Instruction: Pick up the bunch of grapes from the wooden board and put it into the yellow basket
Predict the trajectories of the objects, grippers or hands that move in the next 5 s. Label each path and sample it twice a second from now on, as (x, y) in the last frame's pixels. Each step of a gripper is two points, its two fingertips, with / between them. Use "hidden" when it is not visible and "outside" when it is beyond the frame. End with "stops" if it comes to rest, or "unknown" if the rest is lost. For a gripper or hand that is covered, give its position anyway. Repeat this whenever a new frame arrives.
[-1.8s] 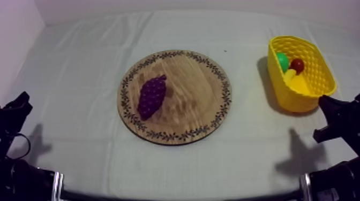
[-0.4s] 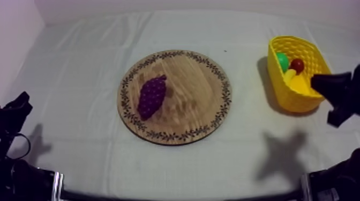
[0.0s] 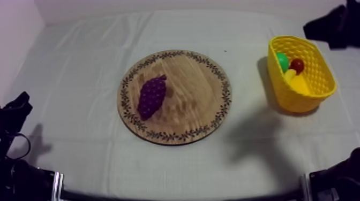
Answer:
robot's right gripper: (313, 32)/(313, 32) (257, 7)/(257, 7) (195, 39)/(196, 39) (178, 53)/(183, 52) (154, 59)/(193, 47) (145, 74)/(187, 61) (144, 86)/(182, 75) (141, 93)/(175, 83) (140, 95)/(173, 86) (139, 97)/(170, 90) (141, 95)/(171, 91)

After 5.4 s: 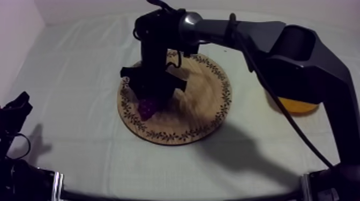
purple bunch of grapes: (152, 98) (151, 88) (154, 61) (183, 39) (238, 31) (259, 41) (281, 52) (302, 62) (302, 69) (301, 77) (301, 84)
robot's right gripper: (144, 98)/(170, 95) (140, 90)/(167, 85) (144, 57)/(173, 53) (164, 39)/(195, 34) (225, 33)/(251, 26) (285, 36)/(307, 32) (299, 51)/(320, 47) (289, 64)/(312, 61) (288, 55)/(317, 53) (314, 49)/(323, 48) (324, 65)/(325, 65)

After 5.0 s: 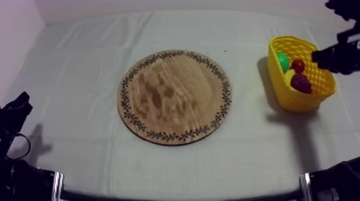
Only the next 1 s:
robot's right gripper: (324, 65)/(325, 65) (321, 98)/(321, 98) (322, 104)/(322, 104)

